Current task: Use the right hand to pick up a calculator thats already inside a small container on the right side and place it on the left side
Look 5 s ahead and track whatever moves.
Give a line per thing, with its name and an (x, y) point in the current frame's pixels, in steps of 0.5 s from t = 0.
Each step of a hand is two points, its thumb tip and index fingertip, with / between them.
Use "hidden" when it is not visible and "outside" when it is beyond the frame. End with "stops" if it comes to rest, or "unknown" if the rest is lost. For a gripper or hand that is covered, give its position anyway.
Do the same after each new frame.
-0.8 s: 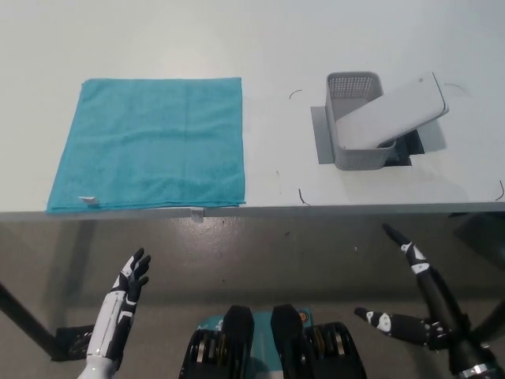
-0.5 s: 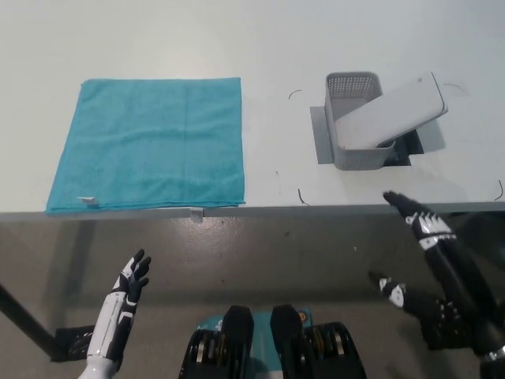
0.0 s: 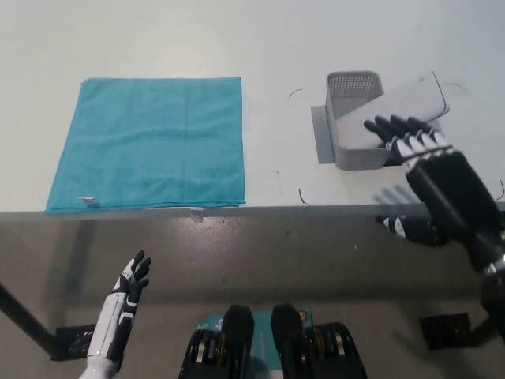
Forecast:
white calculator: (392, 112) (392, 112) (392, 112) (392, 112) (392, 112) (392, 112) (391, 110) (388, 105) hidden hidden (188, 13)
left hand: (148, 281)/(143, 251) (147, 275)/(141, 246) (146, 272)/(140, 244) (147, 271)/(140, 243) (147, 270)/(140, 242) (147, 271)/(141, 243) (148, 274)/(143, 245) (149, 274)/(144, 245) (150, 261)/(145, 233) (151, 255)/(145, 227) (150, 257)/(144, 228)
right hand: (376, 219)/(365, 123) (411, 179)/(382, 92) (433, 168)/(406, 87) (431, 158)/(402, 80) (418, 154)/(387, 79) (408, 144)/(381, 84) (408, 133)/(389, 86) (409, 126)/(397, 86) outside (318, 5)/(304, 0) (220, 36)/(197, 0)

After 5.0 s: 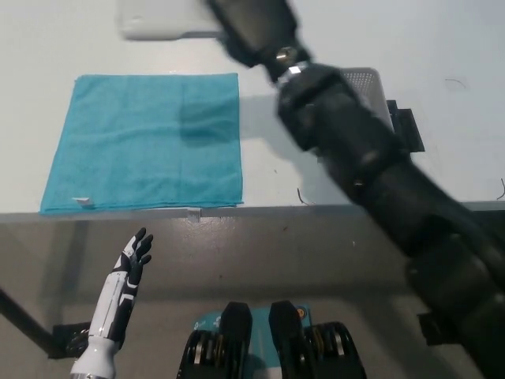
white calculator: (188, 13) (84, 54) (113, 103) (142, 138) (170, 130) (196, 157) stops
left hand: (150, 257)/(144, 228) (148, 259)/(142, 231) (148, 283)/(145, 255) (149, 301)/(147, 273) (150, 298)/(149, 269) (150, 293)/(149, 265) (151, 293)/(149, 264) (152, 294)/(151, 265) (155, 281)/(153, 252) (157, 258)/(155, 230) (158, 245)/(156, 217)
right hand: (220, 36)/(197, 0) (128, 69)/(95, 21) (151, 116)/(125, 76) (173, 150)/(154, 116) (188, 136)/(174, 90) (185, 128)/(168, 52) (166, 89)/(162, 21) (205, 115)/(209, 34) (269, 199)/(281, 105) (327, 262)/(355, 169) (368, 286)/(413, 194)

